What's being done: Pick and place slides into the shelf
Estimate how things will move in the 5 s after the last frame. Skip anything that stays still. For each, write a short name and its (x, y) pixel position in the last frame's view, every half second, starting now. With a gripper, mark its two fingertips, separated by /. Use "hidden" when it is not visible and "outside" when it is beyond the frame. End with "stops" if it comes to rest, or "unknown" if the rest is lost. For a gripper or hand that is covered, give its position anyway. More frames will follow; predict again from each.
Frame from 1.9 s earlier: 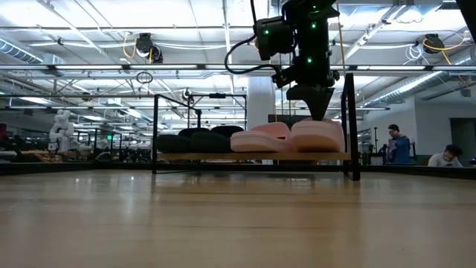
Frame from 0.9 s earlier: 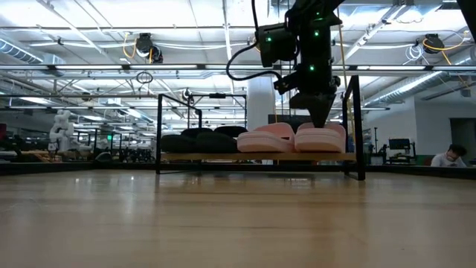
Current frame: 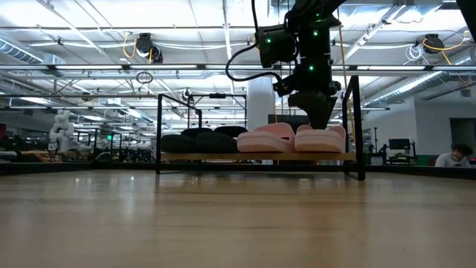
robot's left gripper: outside outside outside outside outside outside (110, 9)/(107, 1) (115, 16)/(113, 8) (124, 27)/(123, 20) (125, 45)/(125, 39) (134, 45)/(134, 38)
robot's right gripper: (321, 134)/(324, 132) (316, 119)/(320, 119) (296, 98)/(301, 100) (287, 14)/(290, 20) outside outside outside outside outside/(336, 6) outside/(343, 2) outside

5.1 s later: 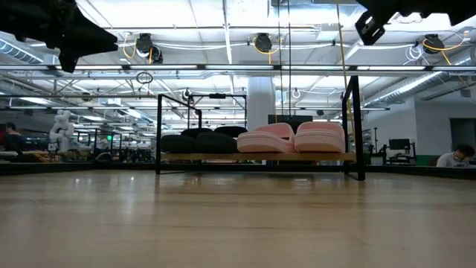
robot's left gripper: (132, 41)/(132, 35) (126, 47)/(126, 41) (129, 57)/(128, 51) (127, 72)/(127, 65) (119, 75)/(116, 67) (122, 54)/(118, 45) (120, 42)/(115, 34) (116, 50)/(111, 42) stops
robot's right gripper: outside outside/(372, 6) outside/(391, 4) outside/(397, 7) outside outside (414, 1)/(400, 14) outside/(404, 8) outside/(407, 11) (421, 10)/(406, 22) (421, 10)/(406, 22)

